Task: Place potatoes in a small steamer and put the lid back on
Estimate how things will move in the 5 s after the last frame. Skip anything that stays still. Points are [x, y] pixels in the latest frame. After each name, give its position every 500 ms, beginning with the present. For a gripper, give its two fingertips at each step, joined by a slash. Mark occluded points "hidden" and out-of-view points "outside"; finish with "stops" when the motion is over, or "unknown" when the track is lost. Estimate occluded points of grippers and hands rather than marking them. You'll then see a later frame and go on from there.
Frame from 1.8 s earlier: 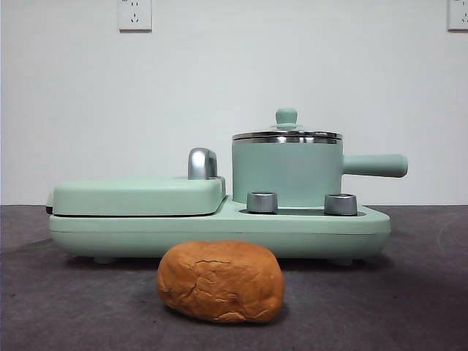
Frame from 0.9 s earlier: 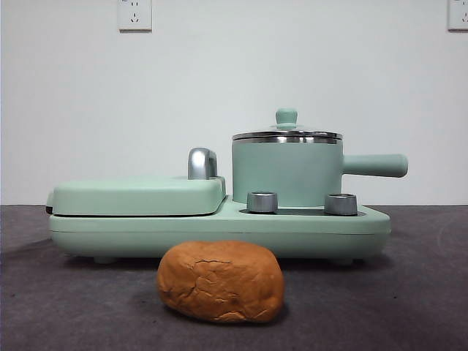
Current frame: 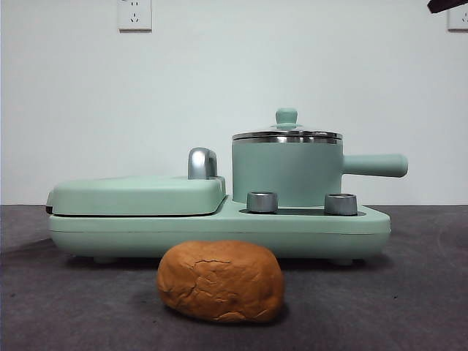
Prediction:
glass lid with green knob: [287, 128] [287, 128] [287, 128] [287, 128] [287, 128] [287, 128] [287, 128] [287, 128] [287, 128] [285, 120] [274, 84]
left gripper: outside outside [115, 15]/[133, 8] [167, 32]/[193, 25] [235, 58]/[263, 48] [268, 91]/[297, 82] [275, 113]/[304, 106] [279, 118]/[301, 113] [280, 118]/[300, 114] [278, 108]/[298, 104] [265, 69]/[286, 64]
right gripper: [429, 7]/[434, 12] [416, 20]/[429, 21] [407, 29]/[426, 29] [407, 29]/[426, 29] [407, 29]/[426, 29] [407, 29]/[426, 29] [407, 29]/[426, 29] [407, 29]/[426, 29] [407, 29]/[426, 29] [407, 29]/[426, 29] [408, 32]/[428, 33]

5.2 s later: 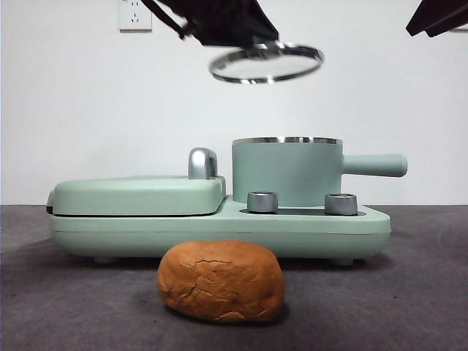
brown potato: [221, 282] [221, 282] [221, 282] [221, 282] [221, 282] [222, 285] [290, 217] [353, 66] [331, 49] [297, 105] [285, 134]
glass lid with green knob: [266, 60] [216, 37] [181, 29] [155, 32] [147, 32] stops
left gripper: [257, 45]/[278, 37] [207, 14]/[229, 10] [170, 3]/[194, 0] [147, 5]/[172, 1] [140, 6]/[165, 2] stops
right gripper: [409, 34]/[429, 36] [366, 37]/[386, 42] [304, 90]/[324, 95] [247, 185]/[273, 180] [213, 266]/[244, 251] [218, 288]/[244, 271] [284, 213]/[312, 200] [342, 56]/[381, 48] [322, 41]/[357, 39] [288, 100]/[318, 97] [276, 139]/[303, 135]

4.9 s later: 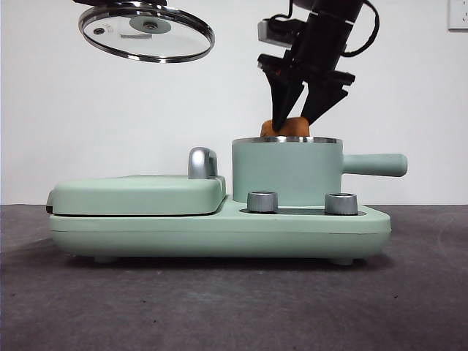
glass lid with green knob: [147, 32] [147, 32] [146, 35] [148, 34] [167, 27] [209, 40] [245, 67] [267, 98] [280, 112] [286, 120] [287, 128]
left gripper: [140, 7]/[165, 3] [140, 7]/[165, 3] [139, 9]/[165, 6] [140, 9]/[166, 5] outside outside [235, 50]/[258, 41] [258, 84]/[279, 77] [271, 98]/[291, 93] [277, 107]/[297, 101] [279, 119]/[299, 114]
right gripper: [276, 130]/[303, 126] [276, 160]/[301, 157] [270, 127]/[303, 129] [298, 2]/[334, 13] [350, 0]/[390, 12] outside outside outside outside outside outside

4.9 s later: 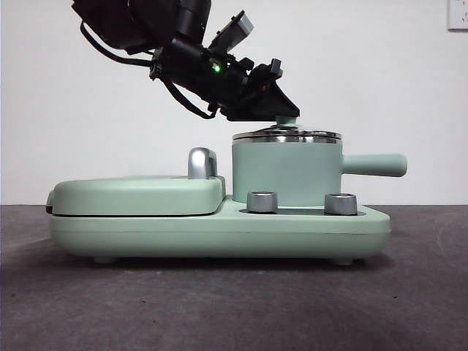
left gripper: [279, 119]/[299, 114] [280, 119]/[300, 114] [280, 119]/[301, 115] [280, 122]/[302, 118] [274, 109]/[297, 102] [234, 75]/[257, 57] [183, 65]/[205, 39] [124, 58]/[148, 29] [60, 43]/[89, 10] [29, 31]/[44, 13] [22, 24]/[29, 20]

